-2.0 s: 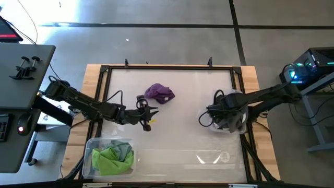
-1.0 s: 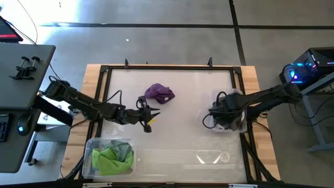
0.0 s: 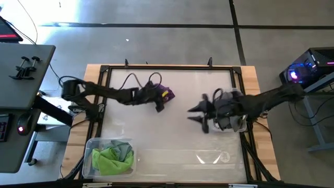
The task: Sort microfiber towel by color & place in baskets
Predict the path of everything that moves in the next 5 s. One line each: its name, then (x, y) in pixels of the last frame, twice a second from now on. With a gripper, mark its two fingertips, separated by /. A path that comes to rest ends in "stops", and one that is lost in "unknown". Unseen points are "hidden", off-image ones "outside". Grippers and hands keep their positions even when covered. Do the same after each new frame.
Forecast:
purple microfiber towel: (160, 93) (160, 94) (166, 109) (168, 116) (175, 112) (192, 108) (210, 107) (218, 111) (219, 112) (220, 112) (223, 111)
robot's left gripper: (164, 92)/(167, 99) (161, 94)/(163, 99) (167, 108)/(167, 109) (170, 118)/(170, 119) (163, 105)/(163, 111) (156, 97)/(158, 103) (155, 98)/(157, 104) stops
robot's right gripper: (188, 117)/(188, 111) (172, 125)/(172, 119) (170, 117)/(172, 112) (169, 119)/(170, 115) (177, 113)/(177, 112) (198, 106)/(198, 106) (215, 106)/(216, 106) (229, 112)/(229, 112) (231, 116)/(233, 114) (224, 110)/(228, 107) (220, 108)/(224, 106)

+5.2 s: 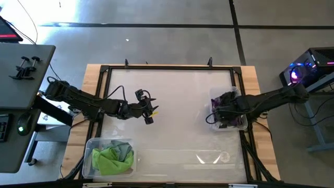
robot's left gripper: (156, 100)/(158, 106) (157, 100)/(159, 106) (160, 102)/(161, 109) (160, 102)/(162, 108) (159, 103)/(161, 109) (159, 103)/(161, 109) (159, 103)/(161, 109) (159, 103)/(161, 109) (164, 103)/(165, 110) (159, 100)/(160, 106) (139, 95)/(140, 101)
robot's right gripper: (220, 108)/(225, 106) (219, 102)/(223, 100) (197, 113)/(198, 108) (187, 103)/(188, 98) (192, 106)/(192, 101) (214, 112)/(212, 107) (215, 118)/(214, 114) (220, 116)/(219, 115) (213, 120)/(213, 120) (211, 115)/(211, 115) (211, 116)/(211, 116)

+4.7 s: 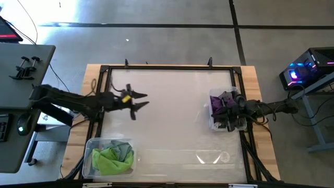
robot's left gripper: (149, 96)/(150, 102) (135, 98)/(135, 102) (130, 107)/(130, 107) (132, 107)/(132, 107) (134, 104)/(134, 104) (135, 104)/(135, 104) (134, 106)/(134, 106) (132, 109)/(132, 109) stops

